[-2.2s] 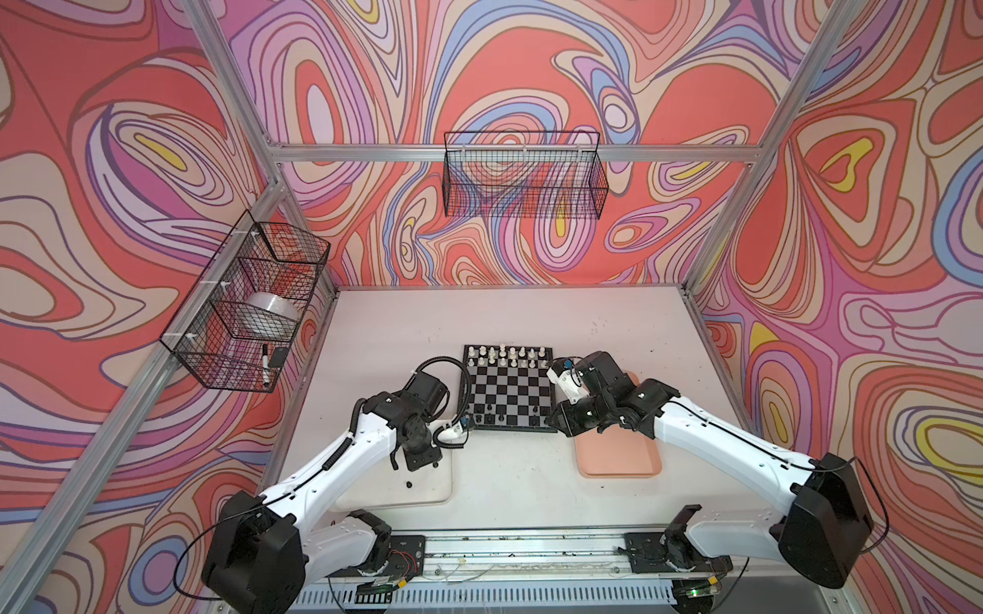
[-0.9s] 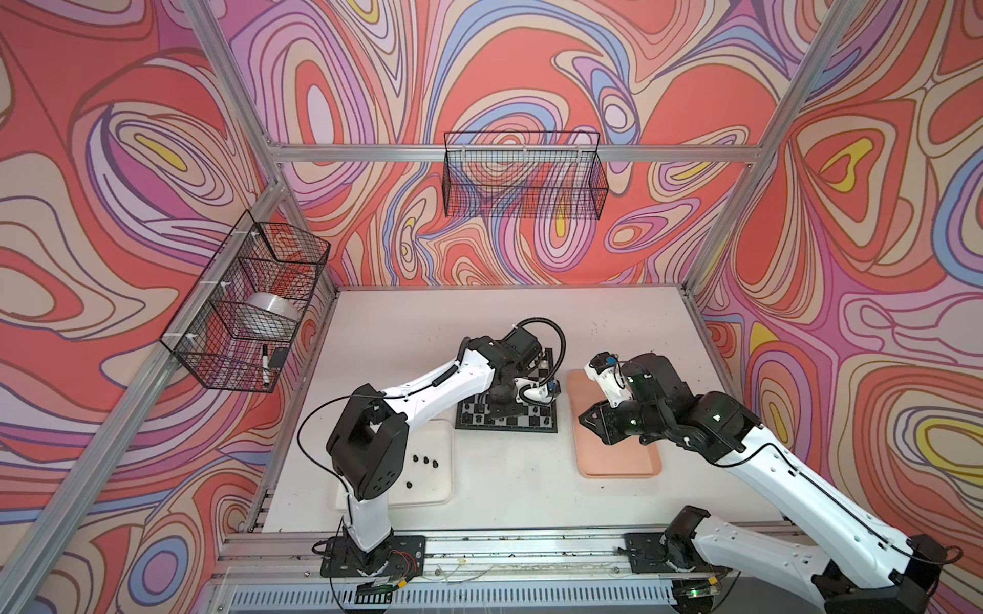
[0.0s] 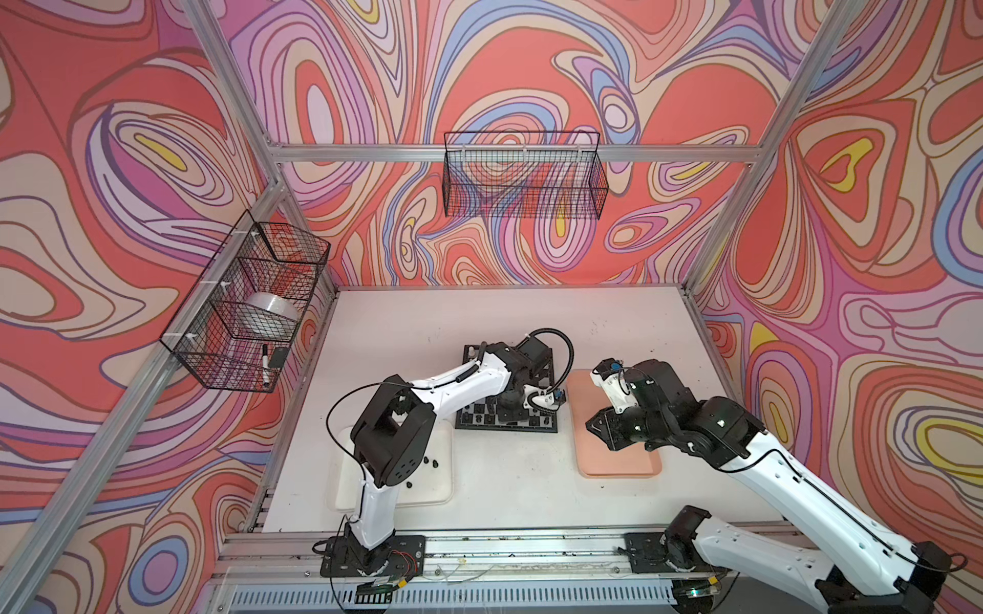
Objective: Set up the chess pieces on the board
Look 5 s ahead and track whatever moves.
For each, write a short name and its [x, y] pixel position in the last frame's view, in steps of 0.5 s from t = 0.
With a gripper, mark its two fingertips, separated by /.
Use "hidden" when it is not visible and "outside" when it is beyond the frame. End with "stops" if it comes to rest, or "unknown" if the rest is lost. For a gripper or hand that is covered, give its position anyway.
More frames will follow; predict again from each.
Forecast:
robot's left gripper: [516, 413]/[516, 417] [516, 412]/[516, 416] [515, 413]/[515, 417] [514, 415]/[514, 419] [512, 417]/[512, 422] [512, 415]/[512, 424] [512, 411]/[513, 427] [514, 407]/[515, 427] [515, 400]/[515, 422] [472, 404]/[476, 425] [431, 442]/[435, 461]
robot's right gripper: [587, 426]/[592, 424] [588, 426]/[593, 425] [593, 422]/[598, 420] [593, 422]/[598, 421] [592, 424]/[598, 422] [592, 425]/[597, 423] [592, 425]/[597, 423] [592, 425]/[597, 423] [594, 399]/[600, 396] [575, 406]/[580, 403] [548, 423]/[552, 421]

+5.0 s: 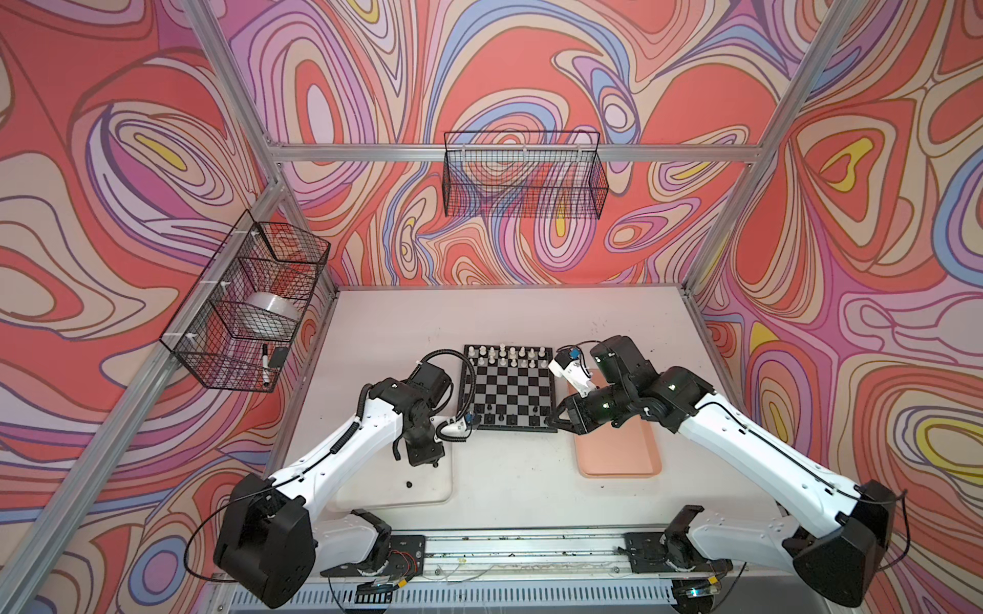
robot's left gripper: [431, 442]/[435, 461] [432, 447]/[436, 463] [434, 452]/[436, 466] [434, 455]/[436, 466] [434, 457]/[436, 465] [434, 458]/[435, 464] [434, 458]/[435, 463] [437, 445]/[438, 450] [447, 420]/[448, 425] [473, 406]/[474, 411] [500, 403]/[500, 408]
robot's right gripper: [548, 423]/[552, 421] [544, 424]/[548, 422] [545, 428]/[549, 426] [546, 427]/[549, 426] [547, 429]/[550, 427] [547, 429]/[551, 427] [547, 430]/[551, 428] [548, 429]/[551, 427] [548, 429]/[552, 427] [556, 429]/[560, 427] [573, 417]/[577, 414]

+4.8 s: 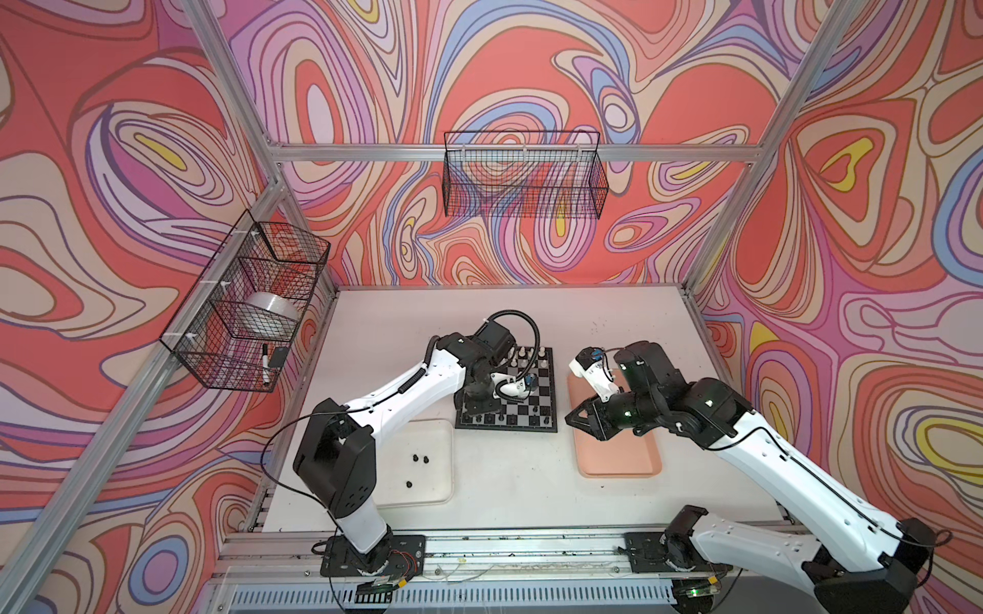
robot's left gripper: [490, 403]/[491, 407] [512, 405]/[512, 410] [522, 409]/[523, 413] [526, 413]/[526, 418] [527, 415]/[527, 419] [526, 416]/[526, 421] [526, 414]/[526, 420] [526, 409]/[526, 425] [523, 408]/[524, 428] [513, 388]/[516, 411] [446, 408]/[453, 430]
robot's right gripper: [567, 420]/[571, 418] [578, 420]/[582, 417] [583, 421]/[587, 418] [583, 426]/[588, 423] [584, 429]/[589, 426] [584, 430]/[589, 427] [585, 430]/[590, 428] [585, 431]/[590, 428] [588, 414]/[593, 411] [595, 403]/[600, 400] [564, 411]/[569, 408]

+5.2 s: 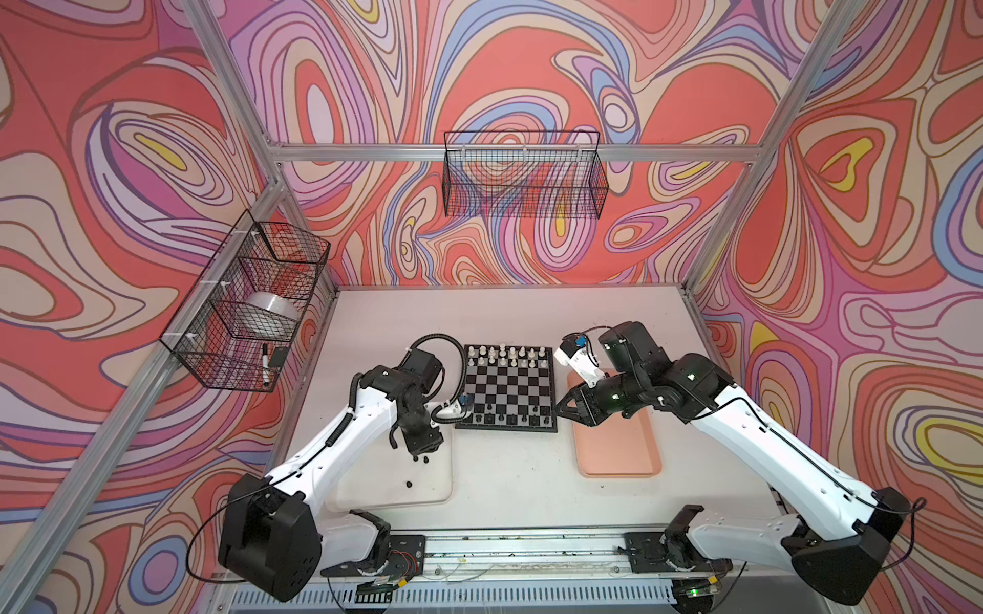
robot's left gripper: [427, 431]/[435, 450] [424, 449]/[429, 465] [424, 451]/[427, 464] [425, 453]/[428, 463] [426, 454]/[428, 462] [425, 455]/[427, 463] [425, 455]/[426, 461] [425, 453]/[426, 457] [432, 423]/[433, 427] [462, 397]/[463, 401] [489, 392]/[489, 396]
robot's right gripper: [555, 412]/[560, 409] [548, 420]/[552, 417] [547, 423]/[551, 420] [547, 423]/[551, 420] [547, 423]/[551, 420] [548, 424]/[552, 422] [548, 424]/[552, 422] [549, 425]/[553, 423] [549, 426]/[553, 424] [553, 426]/[557, 424] [561, 431]/[565, 429]

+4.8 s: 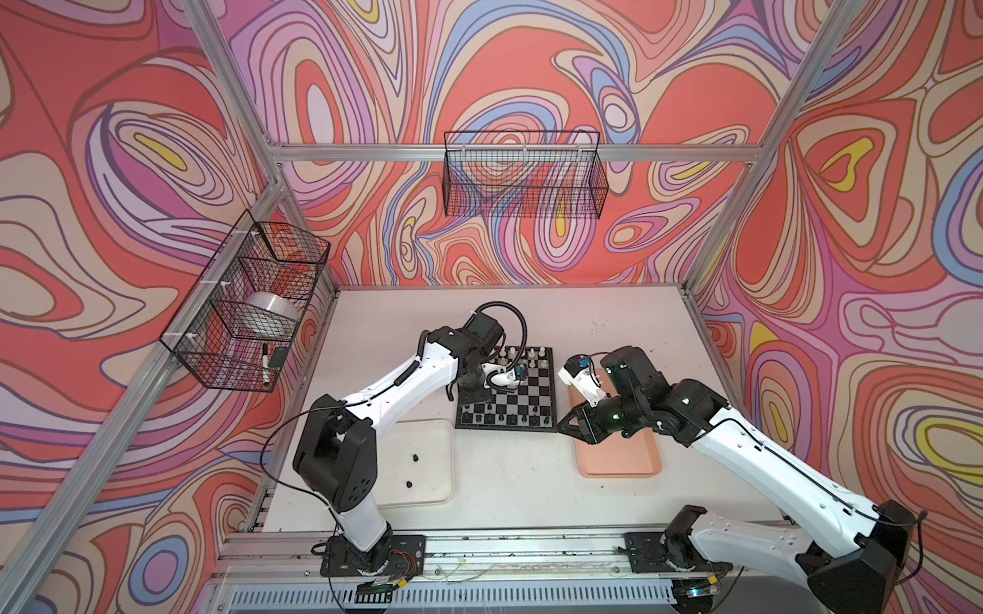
robot's left gripper: [481, 392]/[481, 395] [499, 391]/[499, 395] [504, 399]/[504, 402] [503, 401]/[504, 405] [502, 404]/[502, 408] [502, 405]/[502, 409] [501, 402]/[502, 412] stops

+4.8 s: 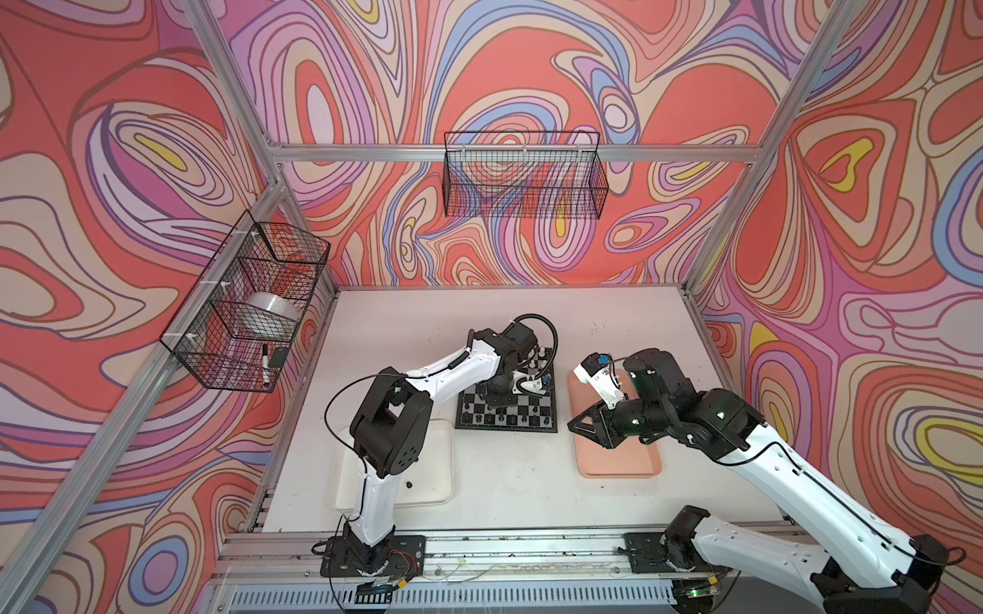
robot's left gripper: [505, 396]/[506, 407] [507, 389]/[508, 400] [433, 416]/[437, 427] [411, 449]/[415, 459] [413, 448]/[417, 457] [413, 453]/[416, 461] [413, 454]/[416, 461] [413, 454]/[415, 460] [414, 455]/[415, 459] [416, 446]/[417, 448] [437, 401]/[438, 404]
robot's right gripper: [569, 426]/[574, 424] [568, 428]/[572, 425] [552, 431]/[556, 429] [540, 428]/[543, 426] stops

